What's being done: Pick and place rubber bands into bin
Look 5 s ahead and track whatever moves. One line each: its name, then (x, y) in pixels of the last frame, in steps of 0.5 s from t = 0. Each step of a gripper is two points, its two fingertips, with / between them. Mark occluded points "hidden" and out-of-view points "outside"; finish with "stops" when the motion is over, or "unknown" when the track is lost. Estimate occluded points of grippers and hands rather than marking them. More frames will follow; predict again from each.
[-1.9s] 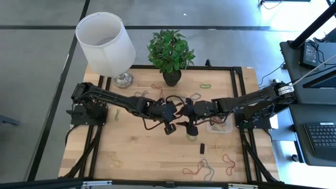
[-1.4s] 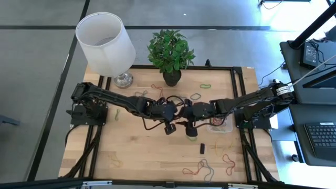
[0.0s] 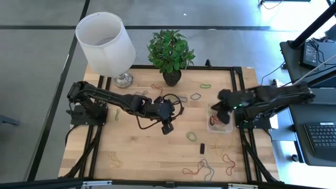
robot's left gripper: (174, 115)/(175, 118) (174, 113)/(175, 117) (174, 113)/(175, 117) (173, 114)/(174, 118) (161, 118)/(161, 119) (146, 124)/(146, 124) (137, 129)/(137, 129) stops
robot's right gripper: (211, 109)/(211, 109) (219, 115)/(219, 114) (217, 126)/(217, 125) (219, 124)/(222, 121) (221, 124)/(222, 123) (215, 129)/(215, 129) (219, 147)/(219, 147) (219, 154)/(220, 154) (212, 166)/(215, 164) (208, 172)/(212, 170) (212, 169)/(213, 169)

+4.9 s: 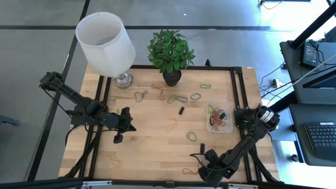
robot's left gripper: (136, 131)/(136, 131) (136, 130)/(136, 131) (136, 130)/(136, 130) (138, 126)/(138, 126) (140, 117)/(140, 117) (141, 117)/(141, 117) (143, 113)/(143, 113) (147, 106)/(147, 106) (158, 99)/(158, 101) (157, 86)/(159, 92) (157, 86)/(159, 91)
robot's right gripper: (212, 169)/(212, 169) (215, 163)/(215, 162) (214, 141)/(214, 141) (226, 120)/(226, 120) (227, 125)/(227, 125) (225, 125)/(229, 124) (213, 110)/(216, 108) (204, 99)/(204, 98) (205, 88)/(205, 88) stops

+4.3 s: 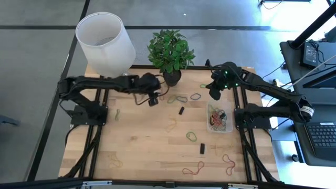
red rubber band: (159, 91) (159, 91) (159, 92) (159, 92) (162, 93) (166, 98) (168, 99) (169, 99) (193, 97) (218, 103) (216, 113)
robot's left gripper: (158, 88)/(160, 93) (158, 85)/(160, 90) (159, 90)/(160, 93) (164, 93)/(164, 93) (164, 91)/(164, 92) (165, 95)/(165, 95) (165, 96)/(165, 96) (165, 95)/(165, 97) (160, 89)/(161, 92) stops
robot's right gripper: (206, 87)/(206, 87) (205, 87)/(205, 87) (205, 87)/(205, 86) (202, 88)/(202, 87) (177, 90)/(177, 85) (164, 99)/(165, 93) (166, 98)/(166, 96) (167, 98)/(167, 98) (191, 92)/(191, 92) (220, 101)/(220, 101) (214, 108)/(214, 107)

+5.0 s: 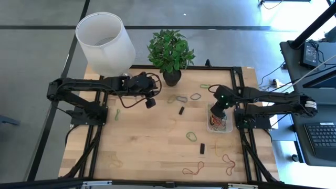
robot's left gripper: (158, 89)/(159, 91) (157, 87)/(158, 89) (157, 85)/(158, 87) (164, 84)/(165, 87) (178, 87)/(179, 93) (182, 95)/(182, 100) (181, 100)/(181, 104) (179, 106)/(179, 106) (183, 98)/(183, 98) (180, 95)/(180, 95) (179, 97)/(179, 97)
robot's right gripper: (214, 108)/(214, 107) (213, 109)/(216, 107) (216, 106)/(219, 103) (216, 102)/(219, 98) (215, 101)/(218, 97) (214, 100)/(217, 96) (213, 100)/(217, 96) (212, 99)/(215, 95) (201, 93)/(203, 89) (186, 96)/(188, 90) (181, 102)/(182, 94)

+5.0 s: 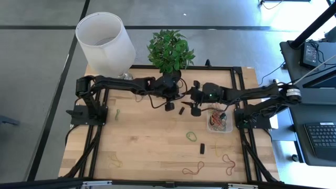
grey rubber band: (181, 97) (182, 98) (182, 98) (195, 100) (207, 105) (213, 107) stops
robot's left gripper: (179, 97)/(179, 97) (180, 99)/(180, 99) (180, 98)/(180, 99) (177, 91)/(177, 94) (176, 92)/(177, 94) (176, 92)/(177, 94) (176, 92)/(177, 94) (172, 98)/(172, 98) (155, 103)/(155, 103) (141, 111)/(141, 111) (138, 118)/(138, 118)
robot's right gripper: (181, 102)/(182, 94) (180, 101)/(181, 96) (181, 98)/(181, 98) (200, 98)/(200, 98) (220, 110)/(220, 110) (217, 110)/(217, 109) (217, 109)/(219, 107) (220, 107)/(220, 106) (208, 105)/(208, 105) (182, 110)/(183, 107) (182, 113)/(178, 107)

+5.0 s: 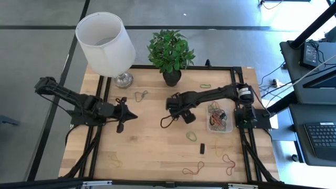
robot's left gripper: (138, 118)/(138, 118) (138, 116)/(138, 116) (138, 114)/(138, 114) (138, 112)/(138, 112) (138, 112)/(138, 112) (138, 113)/(138, 113) (138, 116)/(138, 116) (140, 122)/(140, 122) (137, 136)/(137, 136) (124, 145)/(126, 149) (114, 163)/(117, 167)
robot's right gripper: (182, 113)/(178, 107) (185, 113)/(184, 111) (191, 105)/(191, 105) (216, 112)/(216, 112) (219, 119)/(221, 118) (218, 121)/(223, 117) (218, 120)/(221, 118) (215, 119)/(215, 119) (219, 127)/(219, 127) (219, 128)/(219, 128) (220, 131)/(220, 130)

